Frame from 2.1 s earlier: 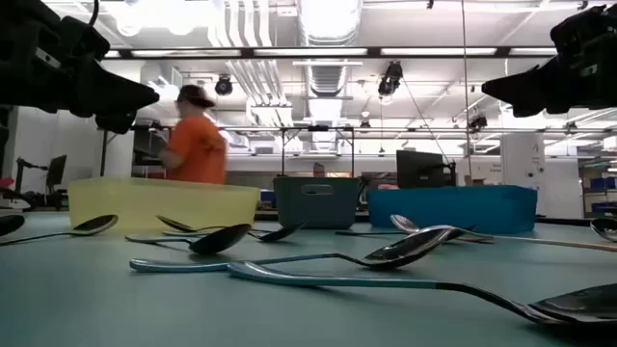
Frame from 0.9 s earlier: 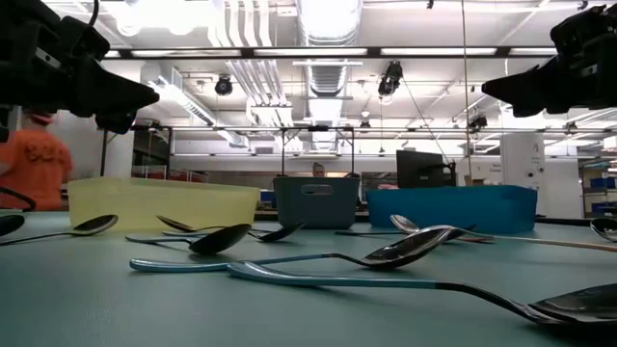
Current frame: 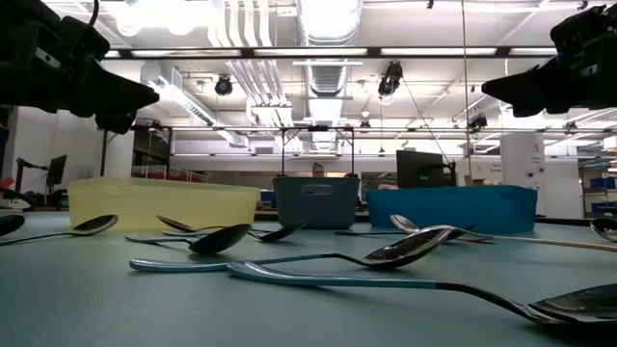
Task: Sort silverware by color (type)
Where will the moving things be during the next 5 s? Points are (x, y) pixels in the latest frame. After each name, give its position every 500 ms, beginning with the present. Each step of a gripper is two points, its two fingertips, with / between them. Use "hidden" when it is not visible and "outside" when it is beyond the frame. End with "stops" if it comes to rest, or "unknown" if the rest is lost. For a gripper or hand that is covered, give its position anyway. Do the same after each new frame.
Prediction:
robot's left gripper: (156, 98)/(154, 96) (157, 98)/(154, 96) (155, 29)/(152, 24) outside outside (150, 4)/(149, 1) (154, 9)/(153, 6) (146, 13)/(147, 11) stops
robot's right gripper: (483, 108)/(481, 108) (487, 100)/(485, 104) (487, 67)/(485, 73) (454, 74)/(453, 79) (434, 86)/(435, 90) (426, 117)/(428, 119) (390, 137)/(393, 139) (376, 175)/(380, 176) (347, 182)/(351, 183) (304, 190)/(308, 192) (410, 216)/(415, 216)

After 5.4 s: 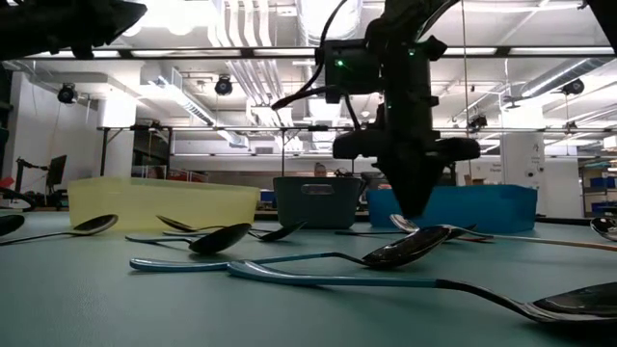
silver spoon with copper-colored handle: (437, 232) (437, 232) (437, 232) (436, 232) (433, 232) (421, 226) (408, 200) (399, 156) (401, 143) (412, 154) hidden
robot's right gripper: (410, 216)/(414, 216) (380, 214)/(396, 215) (407, 217)/(427, 215) (419, 229)/(433, 226) (412, 237)/(415, 236) (413, 233)/(413, 233) (392, 207)/(392, 207) (385, 151)/(385, 151) (386, 149)/(386, 149) (401, 151)/(402, 151) (432, 188)/(432, 188)

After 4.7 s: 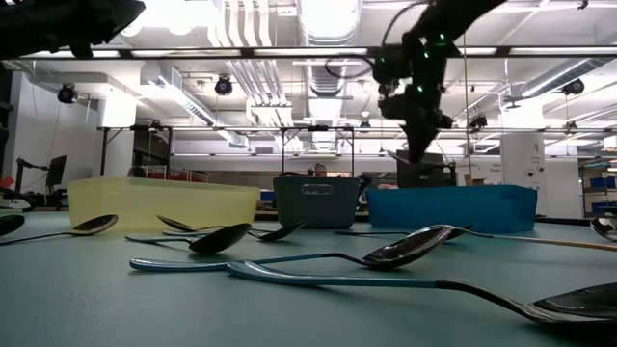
robot's right gripper: (415, 164)/(415, 164) (432, 195)/(432, 195) (433, 203)/(433, 203) (440, 208)/(440, 208) (455, 219)/(455, 219) (451, 219)/(451, 219) (449, 220)/(451, 219) (435, 201)/(438, 200) (443, 202)/(447, 202) (433, 202)/(437, 201) (431, 200)/(436, 200)

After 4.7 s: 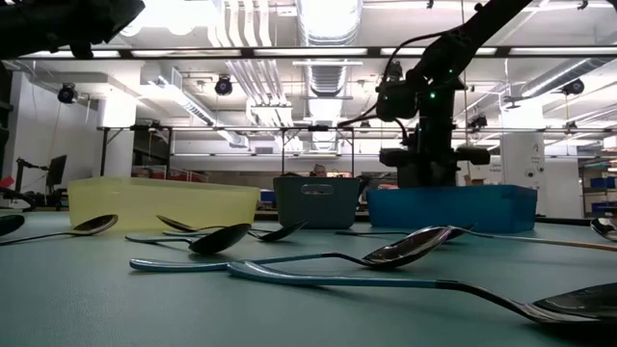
robot's left gripper: (144, 8)/(145, 6) (144, 8)/(145, 6) (144, 8)/(145, 6) (144, 8)/(145, 6) (144, 8)/(145, 6) (144, 8)/(145, 6) (148, 14)/(149, 12) (169, 42)/(169, 38) (178, 51)/(179, 48) (194, 66)/(194, 62) (185, 105)/(187, 101)
robot's right gripper: (428, 201)/(432, 201) (440, 204)/(444, 204) (452, 213)/(456, 212) (456, 219)/(461, 218) (457, 222)/(462, 221) (457, 220)/(462, 220) (438, 182)/(442, 181) (379, 109)/(382, 109) (349, 81)/(350, 81) (350, 72)/(348, 73) (374, 71)/(372, 71)

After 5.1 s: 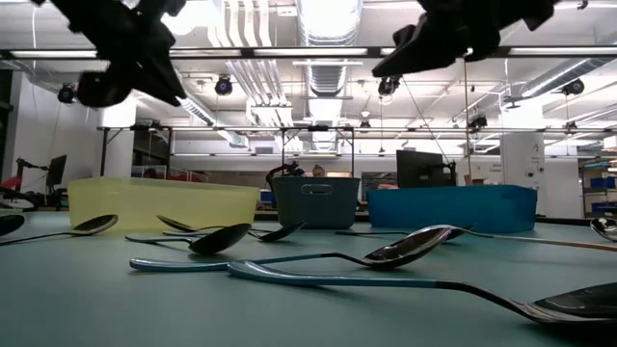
black spoon with dark handle: (57, 232) (57, 232) (57, 232) (57, 232) (57, 232) (57, 232) (57, 232) (59, 232) (77, 174) (113, 147) (152, 153)
robot's left gripper: (178, 103)/(181, 99) (68, 126)/(74, 124) outside/(1, 167) (42, 187)/(49, 188) (34, 219)/(40, 220) (38, 232)/(53, 233) (42, 237)/(54, 238) (47, 237)/(47, 237) (77, 177)/(77, 177) (125, 146)/(125, 146) (163, 152)/(163, 152)
robot's right gripper: (378, 70)/(376, 70) (382, 63)/(381, 63) (371, 77)/(370, 78) stops

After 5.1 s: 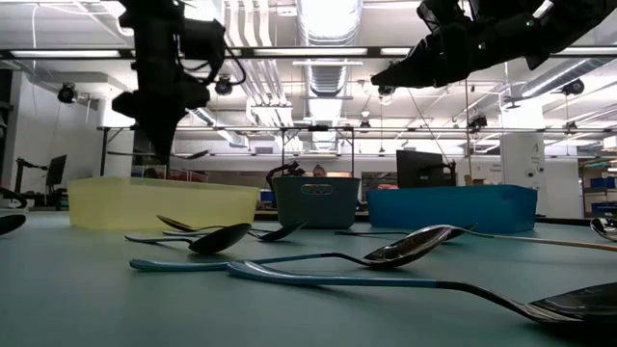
black spoon with dark handle: (160, 155) (176, 180) hidden hidden hidden hidden hidden hidden hidden hidden hidden
robot's left gripper: (164, 157)/(164, 157) (174, 181)/(174, 181) (169, 203)/(169, 203) (160, 207)/(160, 207) (151, 215)/(151, 215) (158, 214)/(158, 214) (157, 215)/(157, 215) (155, 221)/(155, 221) (152, 218)/(154, 220) (184, 166)/(188, 167) (235, 93)/(236, 91)
robot's right gripper: (372, 81)/(371, 81) (373, 93)/(373, 94) stops

